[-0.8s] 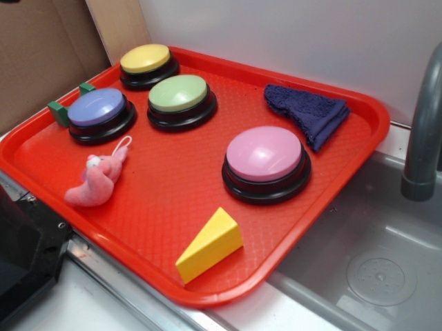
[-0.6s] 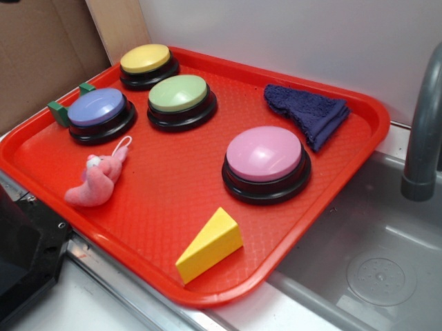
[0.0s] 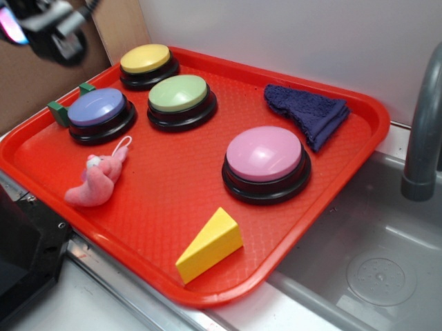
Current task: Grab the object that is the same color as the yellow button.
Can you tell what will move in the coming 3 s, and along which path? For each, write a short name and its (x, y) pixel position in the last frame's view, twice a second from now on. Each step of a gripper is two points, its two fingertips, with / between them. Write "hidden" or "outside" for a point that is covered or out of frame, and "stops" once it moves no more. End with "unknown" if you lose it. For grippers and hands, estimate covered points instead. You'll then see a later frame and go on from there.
yellow wedge block: (211, 246) (211, 246) (211, 246) (211, 246) (204, 233) (196, 217) (189, 201)
robot's right gripper: (37, 55)/(73, 71) (148, 155)/(190, 183) (191, 215)/(226, 251) (194, 247)/(228, 288) (192, 264)/(225, 299) (187, 262)/(204, 276) (175, 229)/(190, 244)

